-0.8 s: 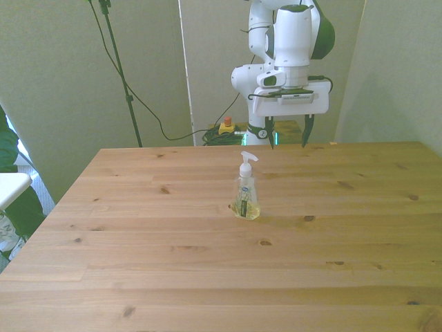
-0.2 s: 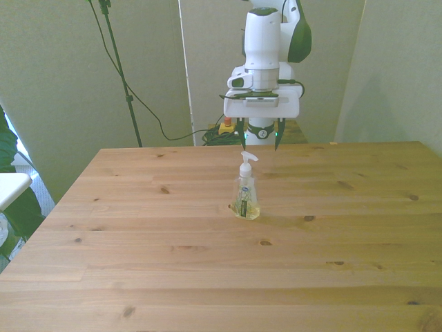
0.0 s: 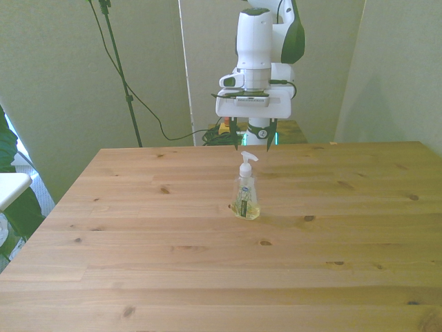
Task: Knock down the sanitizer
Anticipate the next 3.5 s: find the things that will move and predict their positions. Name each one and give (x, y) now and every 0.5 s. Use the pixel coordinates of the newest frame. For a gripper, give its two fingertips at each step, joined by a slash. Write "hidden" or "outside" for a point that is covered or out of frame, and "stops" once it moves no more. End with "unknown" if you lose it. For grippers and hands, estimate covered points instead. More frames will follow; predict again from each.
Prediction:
clear sanitizer pump bottle: (246, 192) (246, 192) (246, 192) (239, 207) (230, 226) (221, 246) stops
robot gripper: (237, 150)/(267, 151) (250, 173)/(285, 175) (259, 180)/(281, 182) (252, 189)/(266, 190) (240, 198)/(248, 199) (229, 207)/(231, 207) (218, 212)/(220, 213) (223, 203)/(232, 204)

